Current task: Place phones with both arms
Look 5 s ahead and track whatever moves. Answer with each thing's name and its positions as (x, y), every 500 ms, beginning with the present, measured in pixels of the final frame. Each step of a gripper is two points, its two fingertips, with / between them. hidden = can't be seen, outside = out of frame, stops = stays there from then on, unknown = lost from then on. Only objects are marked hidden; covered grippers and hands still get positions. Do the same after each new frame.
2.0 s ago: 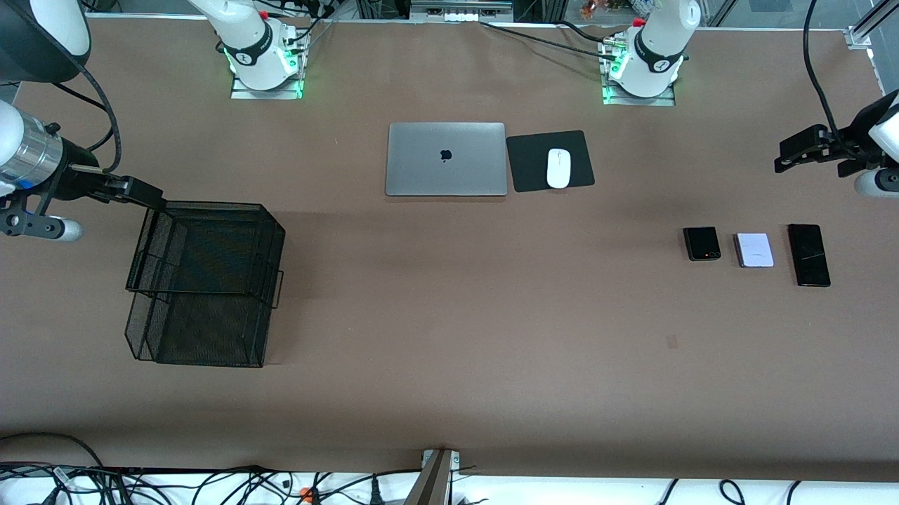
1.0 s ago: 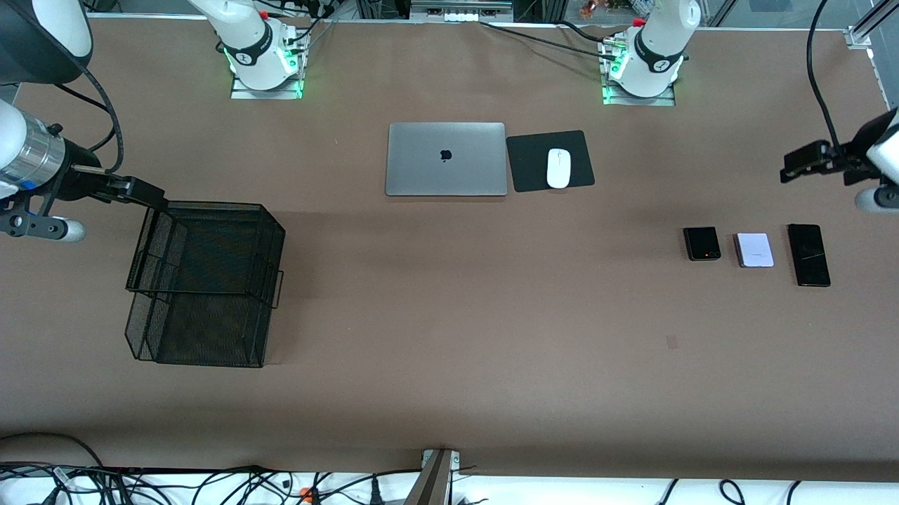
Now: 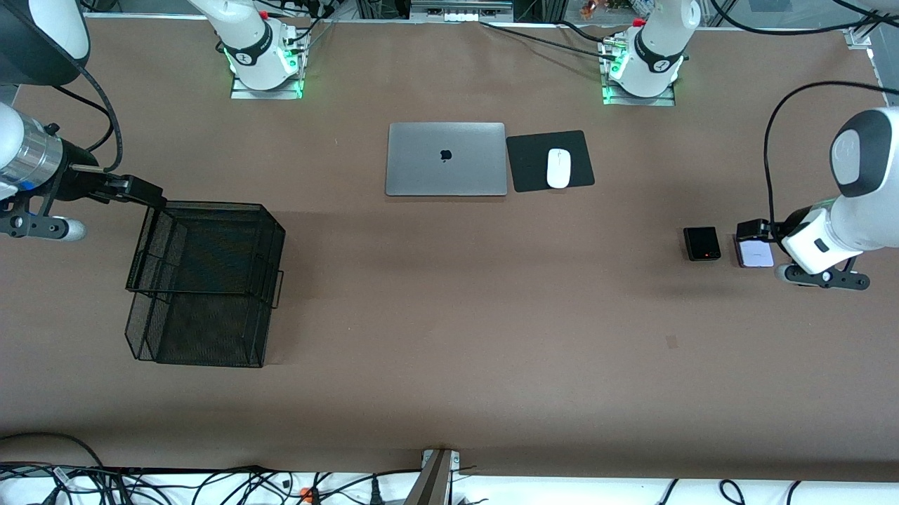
small black folded phone: (701, 243) (701, 243) (701, 243) (701, 243) (701, 243) (702, 244) (704, 247) (693, 256) (616, 266) hidden (409, 252)
robot's left gripper: (740, 236)/(786, 242) (721, 253)/(761, 258) (698, 239)/(735, 241) (684, 237)/(719, 235) (685, 243)/(718, 240) (683, 246)/(715, 242) (687, 249)/(715, 245) (695, 258)/(726, 252) (605, 269)/(637, 261) (491, 263)/(522, 253) (400, 246)/(431, 244)

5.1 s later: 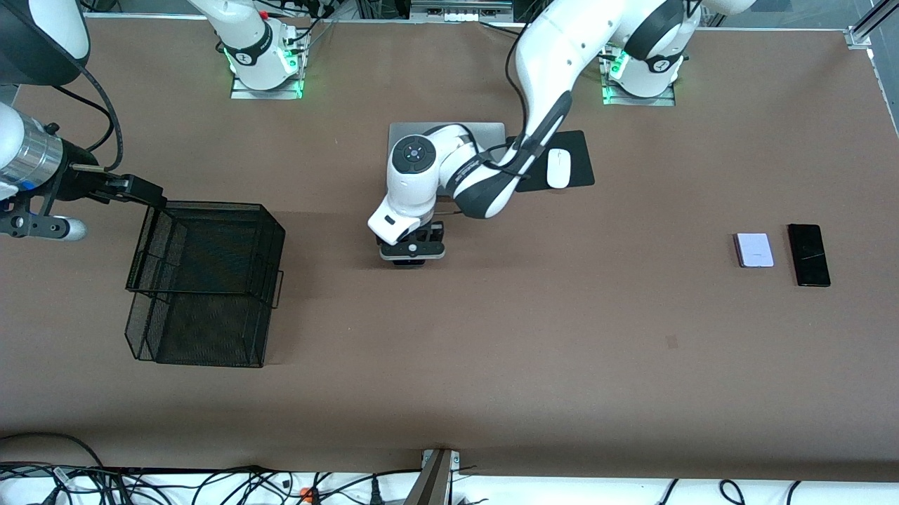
small black folded phone: (409, 252) (407, 259) (405, 258) (405, 258) (405, 258) (405, 258) (405, 258) (405, 258) (405, 258) (401, 261) (334, 258)
robot's left gripper: (393, 247)/(424, 246) (392, 255)/(422, 257) (385, 259)/(421, 257) (431, 281)/(471, 270) (547, 273)/(590, 271) (692, 278)/(737, 284) (757, 266)/(800, 272) (756, 250)/(794, 251) (746, 244)/(781, 241) (742, 245)/(777, 242) (739, 247)/(774, 244)
robot's right gripper: (112, 199)/(162, 205) (112, 199)/(162, 205) (111, 199)/(162, 205) (166, 202)/(213, 207) (337, 226)/(380, 231) (378, 259)/(416, 262) (385, 258)/(422, 260) (384, 257)/(420, 259) (387, 254)/(422, 256) (392, 255)/(420, 256) (321, 266)/(355, 270)

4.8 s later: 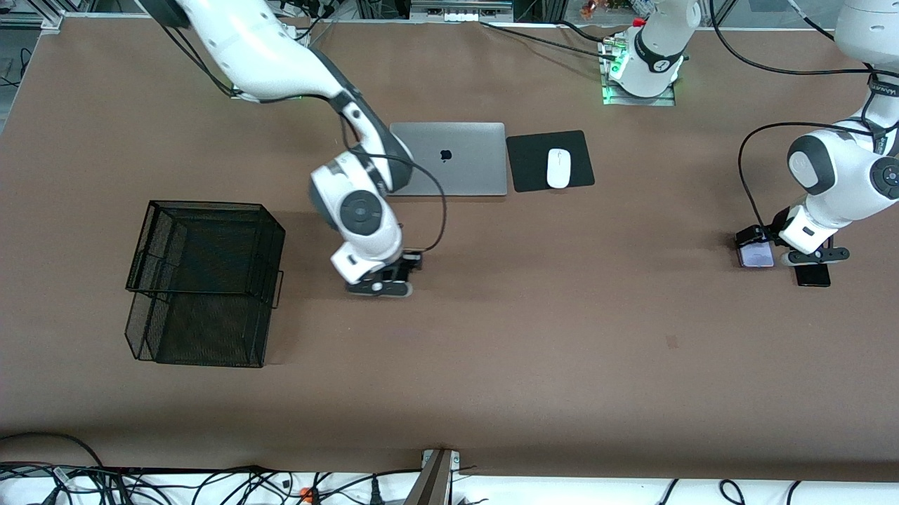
small black folded phone: (398, 264) (255, 250) (172, 244) stops
lilac folded phone: (754, 250) (754, 250) (754, 250) (754, 250) (754, 250) (754, 252) (742, 264) (645, 273) (537, 263) (489, 259) (441, 254)
robot's left gripper: (739, 245)/(774, 243) (736, 247)/(771, 245) (737, 248)/(771, 245) (736, 250)/(771, 247) (734, 252)/(768, 249) (737, 254)/(766, 250) (725, 266)/(753, 261) (626, 277)/(658, 268) (505, 266)/(537, 256) (425, 249)/(458, 244) (394, 246)/(425, 246)
robot's right gripper: (375, 266)/(406, 269) (225, 255)/(264, 257) (151, 241)/(188, 241) (158, 244)/(191, 246) (161, 243)/(194, 246) (151, 248)/(192, 251) (128, 250)/(173, 252) stops

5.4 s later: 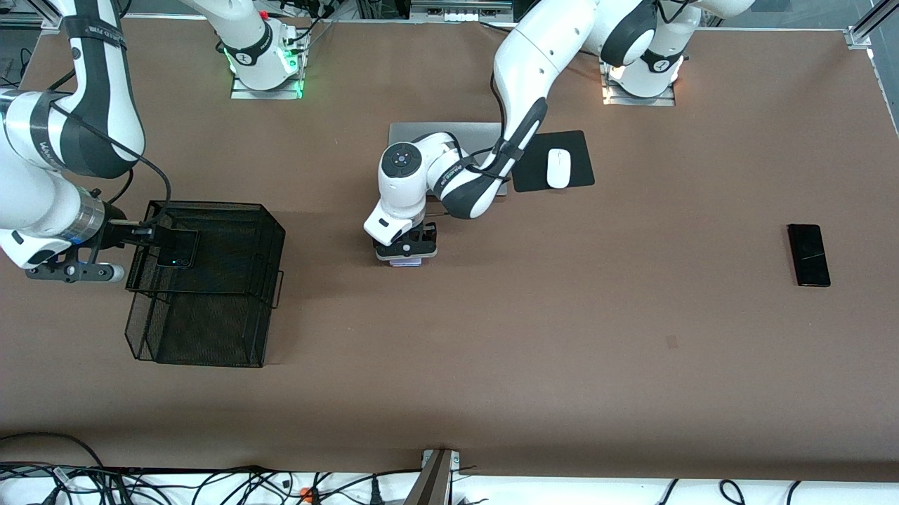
lilac folded phone: (405, 251) (405, 251) (405, 251) (405, 251) (405, 251) (405, 251) (405, 251) (405, 251) (351, 255) (241, 275) (185, 309)
robot's left gripper: (388, 250)/(419, 248) (394, 266)/(430, 259) (480, 274)/(522, 264) (604, 274)/(646, 273) (702, 273)/(744, 281) (775, 259)/(816, 262) (790, 245)/(827, 244) (795, 247)/(832, 243) (791, 248)/(828, 246) (790, 249)/(827, 250) (787, 252)/(822, 252)
robot's right gripper: (126, 243)/(172, 245) (128, 244)/(174, 246) (211, 231)/(258, 232) (356, 219)/(398, 217) (391, 240)/(428, 235) (388, 249)/(424, 243) (387, 255)/(423, 249) (387, 258)/(420, 252) (350, 270)/(384, 268) (204, 273)/(245, 272) (164, 320)/(203, 320)

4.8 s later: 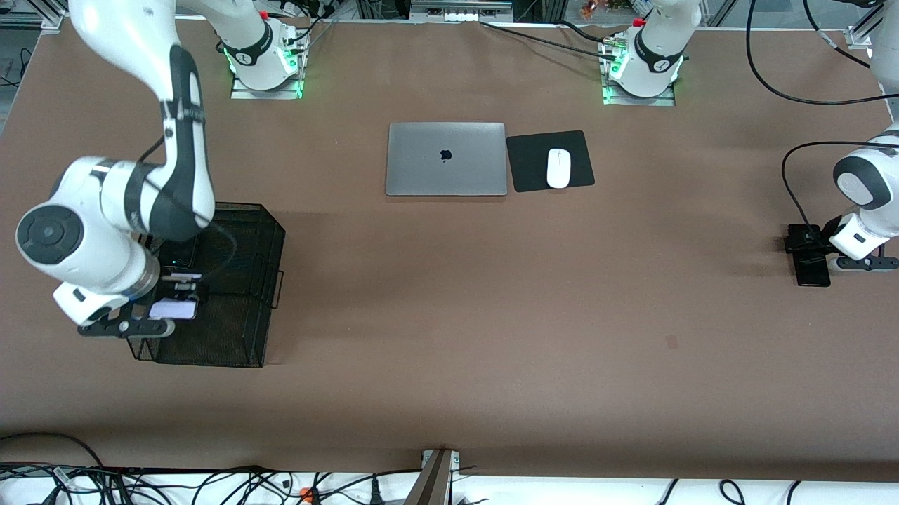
lilac folded phone: (176, 296) (197, 327) (194, 319) (200, 317) stops
long black smartphone: (809, 255) (809, 255) (808, 257) (808, 261) (802, 270) (718, 276) (623, 281) (541, 279) (465, 272) (413, 270) (416, 275)
robot's left gripper: (788, 251)/(824, 251) (787, 254)/(822, 254) (792, 256)/(820, 256) (791, 260)/(818, 260) (789, 269)/(816, 267) (718, 288)/(746, 282) (609, 287)/(638, 278) (493, 270)/(523, 263) (409, 252)/(440, 251) (398, 269)/(428, 270) (393, 273)/(429, 270)
robot's right gripper: (159, 299)/(200, 299) (182, 332)/(219, 332) (178, 322)/(213, 322) (185, 321)/(220, 320) (179, 325)/(221, 323) (164, 322)/(208, 315) (147, 282)/(194, 275) (167, 262)/(214, 257) (172, 258)/(219, 253) stops

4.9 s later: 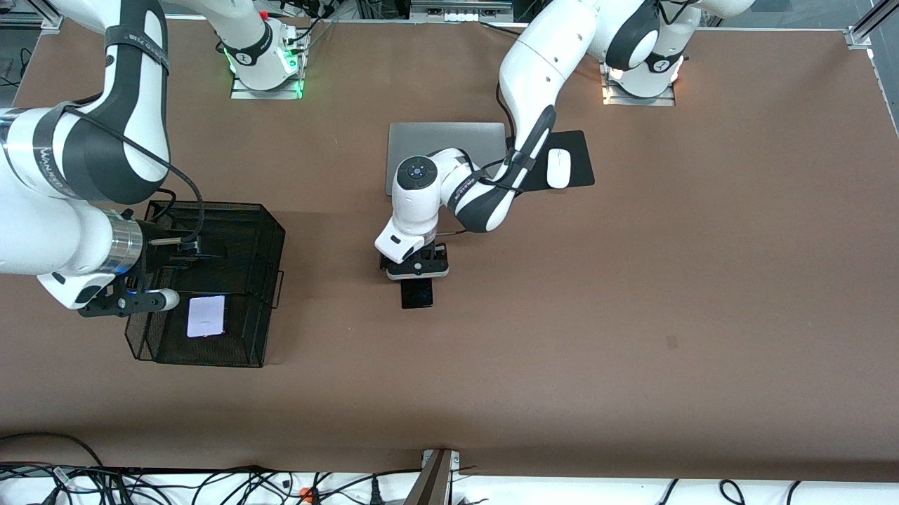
long black smartphone: (416, 275) (416, 275) (416, 275) (416, 275) (416, 275) (416, 275) (395, 273) (344, 269) (293, 265) (241, 254) (228, 253)
robot's left gripper: (394, 273)/(429, 270) (416, 296)/(455, 287) (537, 306)/(580, 296) (691, 273)/(741, 270) (737, 222)/(791, 224) (747, 191)/(801, 193) (755, 190)/(808, 191) (743, 185)/(798, 191) (763, 157)/(822, 162) (776, 157)/(835, 161) (775, 155)/(833, 159)
robot's right gripper: (176, 256)/(223, 252) (209, 249)/(257, 247) (329, 234)/(377, 234) (393, 250)/(433, 250) (395, 257)/(432, 257) (395, 266)/(431, 266) (395, 270)/(431, 269) (401, 270)/(431, 269) (314, 268)/(351, 267) (224, 247)/(262, 246) (211, 241)/(248, 242)

